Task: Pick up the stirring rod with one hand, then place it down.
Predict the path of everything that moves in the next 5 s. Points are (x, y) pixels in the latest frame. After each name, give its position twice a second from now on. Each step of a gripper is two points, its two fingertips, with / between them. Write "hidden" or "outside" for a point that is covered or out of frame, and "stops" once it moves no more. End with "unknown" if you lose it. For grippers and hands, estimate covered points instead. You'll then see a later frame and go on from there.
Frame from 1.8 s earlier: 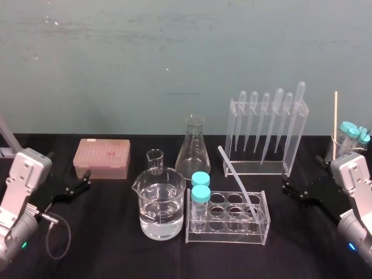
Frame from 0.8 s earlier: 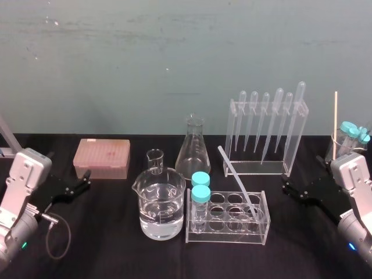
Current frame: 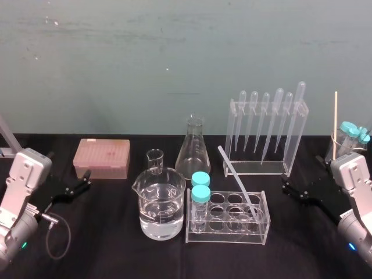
robot's right gripper: (282, 174)/(314, 158) (282, 174)/(314, 158) (284, 171)/(316, 155) (270, 158)/(303, 138) (232, 171)/(259, 143) (223, 179)/(248, 150) (220, 181)/(243, 154) (215, 177)/(237, 151) (214, 167)/(236, 141) (213, 167)/(236, 141) (217, 161)/(231, 146)

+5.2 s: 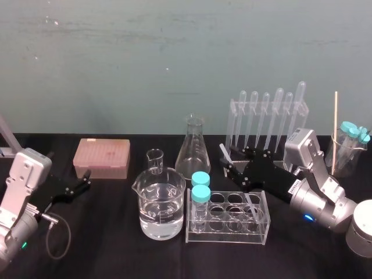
translucent white stirring rod: (241, 183) (243, 181) (246, 163) (249, 126) (257, 138) stops
robot's right gripper: (220, 159)/(229, 149) (226, 156)/(228, 154) (233, 136)/(235, 134) (241, 97)/(244, 95) (250, 110)/(252, 108) stops

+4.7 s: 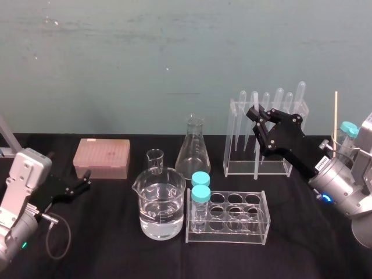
translucent white stirring rod: (257, 136) (257, 136) (257, 136) (257, 137) (254, 146) (250, 158) (246, 168) (244, 176) (241, 185) stops
robot's right gripper: (249, 108)/(252, 106) (249, 108)/(252, 106) (249, 108)/(252, 106) (249, 109)/(252, 106) (245, 118)/(247, 116) (240, 131)/(242, 129) (233, 147)/(234, 144) (229, 153)/(231, 151) (226, 154)/(232, 148) (221, 159)/(236, 142) (250, 125)/(276, 110)

